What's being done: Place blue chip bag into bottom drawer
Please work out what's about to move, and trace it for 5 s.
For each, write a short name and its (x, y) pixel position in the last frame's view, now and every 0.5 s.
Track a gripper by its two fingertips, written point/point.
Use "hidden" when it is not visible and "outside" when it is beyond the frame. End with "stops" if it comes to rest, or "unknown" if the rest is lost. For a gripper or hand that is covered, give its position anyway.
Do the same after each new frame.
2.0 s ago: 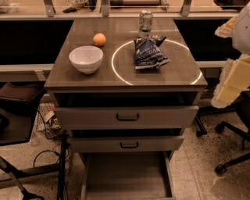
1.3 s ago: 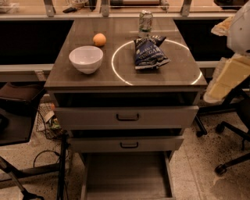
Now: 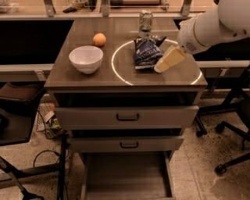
blue chip bag: (150, 53) (150, 53) (150, 53) (148, 47) (149, 46) (149, 46) (150, 46) (154, 38) (166, 44) (182, 56) (200, 80)
robot gripper with yellow fingers: (157, 70)/(180, 25) (152, 70)/(175, 34) (150, 66)/(171, 40) (150, 58)/(160, 46) (152, 52)/(154, 50) (152, 53)/(154, 50) (153, 49)/(155, 46) (160, 41)/(163, 36) (177, 45)/(180, 38) (198, 53)/(201, 45) (218, 75)/(221, 68)

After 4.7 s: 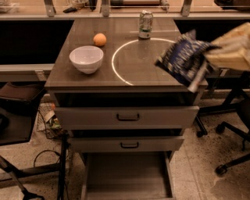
blue chip bag: (187, 61) (207, 89) (226, 118) (220, 123) (204, 141) (186, 163) (170, 171) (158, 177) (152, 175) (141, 171) (135, 172)
robot gripper with yellow fingers: (205, 56)/(208, 47) (225, 85)/(227, 79) (244, 114)/(245, 110) (237, 119)/(238, 115) (219, 138)/(221, 130) (194, 161)/(195, 155) (175, 171)/(177, 164) (162, 176)/(163, 170) (157, 173)/(159, 167) (145, 169)/(146, 163) (139, 169)/(139, 164)

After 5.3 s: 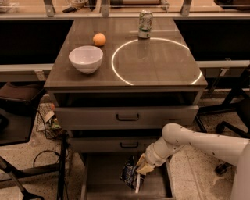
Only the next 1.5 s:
blue chip bag: (132, 174) (132, 175) (136, 178) (140, 182)
robot gripper with yellow fingers: (136, 171)/(137, 165) (136, 171)/(136, 166) (138, 177)/(135, 163) (139, 184)/(134, 161)

